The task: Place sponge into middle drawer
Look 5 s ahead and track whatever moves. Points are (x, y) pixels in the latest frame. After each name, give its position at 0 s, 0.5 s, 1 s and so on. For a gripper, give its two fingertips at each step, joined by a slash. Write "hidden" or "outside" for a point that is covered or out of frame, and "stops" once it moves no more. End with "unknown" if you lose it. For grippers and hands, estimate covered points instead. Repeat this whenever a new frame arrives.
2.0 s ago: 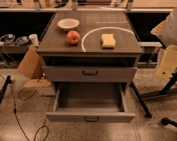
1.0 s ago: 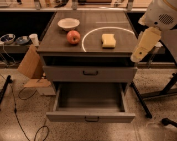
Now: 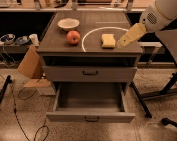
robot gripper: (118, 46)/(121, 42) (117, 45)/(121, 42) (116, 44)/(120, 42) (101, 40)/(105, 39) (86, 37)/(90, 37) (75, 35)/(79, 35) (73, 35)/(78, 35) (77, 38)/(81, 37) (80, 41)/(84, 40) (84, 43)/(88, 42) (87, 44)/(90, 43)

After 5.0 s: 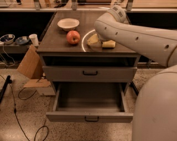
yellow sponge: (108, 41) (110, 40) (116, 39) (117, 38) (117, 37) (105, 51) (93, 68) (91, 72) (94, 78) (98, 87) (99, 96)
robot gripper: (87, 44)/(90, 43) (93, 43)/(96, 42) (108, 40)/(110, 41) (109, 39)/(111, 40) (110, 38)/(113, 39) (98, 53)/(101, 53) (88, 72)/(90, 70) (86, 76)/(88, 74) (90, 82)/(91, 80) (94, 90)/(95, 89) (95, 98)/(96, 97)

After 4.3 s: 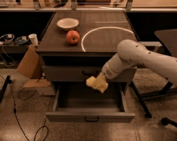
yellow sponge: (97, 84) (99, 93) (100, 101) (100, 106) (97, 102) (94, 98) (90, 96) (87, 96) (87, 98) (88, 99) (90, 99)
robot gripper: (93, 88)/(95, 86) (95, 95)/(96, 94) (96, 103)/(97, 102) (96, 107)/(97, 106) (93, 102)/(94, 102) (90, 98)/(91, 98) (86, 96)/(87, 97) (83, 96)/(84, 97) (83, 98)/(84, 98) (83, 99)/(85, 100) (85, 99)/(85, 100)

